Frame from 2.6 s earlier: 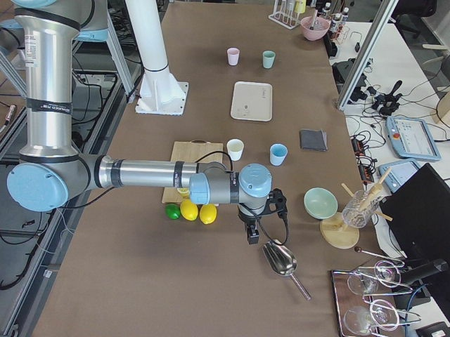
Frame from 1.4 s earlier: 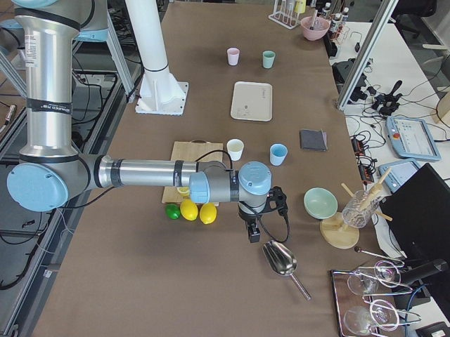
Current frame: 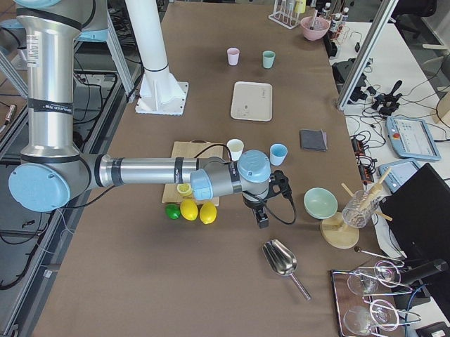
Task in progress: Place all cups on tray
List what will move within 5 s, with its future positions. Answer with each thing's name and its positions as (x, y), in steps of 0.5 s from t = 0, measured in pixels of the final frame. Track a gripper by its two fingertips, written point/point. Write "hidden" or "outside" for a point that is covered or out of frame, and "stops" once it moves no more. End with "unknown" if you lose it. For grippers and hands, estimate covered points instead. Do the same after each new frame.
white cup: (235, 150) (235, 150) (235, 150) (235, 150) (235, 150) (236, 148) (240, 136) (245, 124) (245, 115) (243, 106) (242, 103)
robot's left gripper: outside (248, 14)/(247, 20) (241, 34)/(241, 40) (239, 38)/(238, 44) (238, 38)/(238, 44) (238, 39)/(238, 45) (235, 42)/(235, 49) (233, 45)/(233, 51) (236, 54)/(236, 54) (243, 64)/(243, 64) (247, 73)/(247, 74)
robot's right gripper: (251, 197)/(261, 219) (251, 177)/(260, 198) (247, 160)/(253, 180) (243, 148)/(247, 166) (240, 143)/(242, 159) (238, 150)/(240, 160) (239, 150)/(240, 151) (248, 129)/(248, 129) (242, 110)/(242, 111) (239, 104)/(239, 105) (243, 102)/(242, 107)

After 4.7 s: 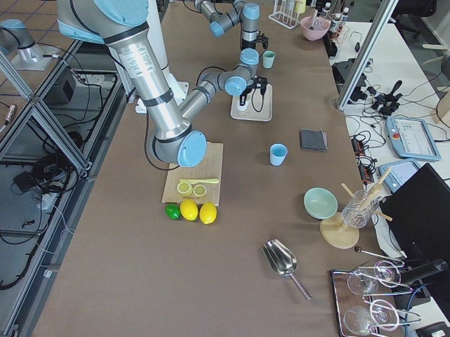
blue cup: (278, 154) (278, 154) (278, 154) (278, 154) (278, 154) (277, 152) (269, 132) (261, 112) (258, 103) (258, 103) hidden
robot's left gripper: (246, 68)/(246, 68) (247, 75)/(247, 76) (250, 67)/(251, 72) (262, 45)/(262, 54) (267, 38)/(267, 46) (269, 39)/(268, 47) (269, 39)/(268, 48) (269, 43)/(267, 50) (268, 49)/(268, 50) (268, 52)/(268, 53) (267, 62)/(267, 62)
robot's right gripper: (241, 104)/(241, 105) (245, 98)/(244, 107) (266, 104)/(264, 120) (278, 136)/(278, 153) (277, 150)/(277, 163) (276, 148)/(276, 152) (272, 115)/(272, 116) (261, 105)/(261, 105) (259, 105)/(258, 106) (269, 94)/(267, 107) (271, 107)/(270, 122)

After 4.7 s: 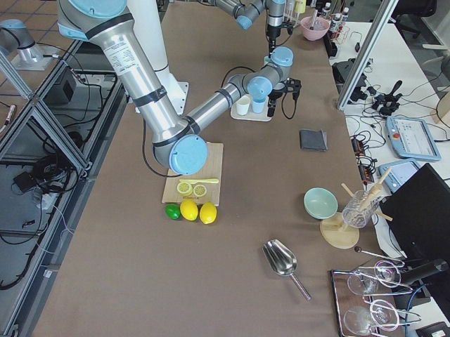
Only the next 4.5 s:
green cup: (269, 63) hidden hidden (265, 86) stops
robot's left gripper: (269, 54)/(269, 55) (266, 69)/(267, 70) (265, 76)/(265, 77) (267, 59)/(268, 65) (268, 25)/(266, 33) (266, 2)/(262, 10) outside/(255, 2) stops
robot's right gripper: (271, 99)/(269, 114) (270, 111)/(269, 127) (269, 114)/(268, 129) (272, 116)/(271, 132) (268, 145)/(270, 163) (262, 185)/(268, 206) (258, 206)/(265, 228) stops

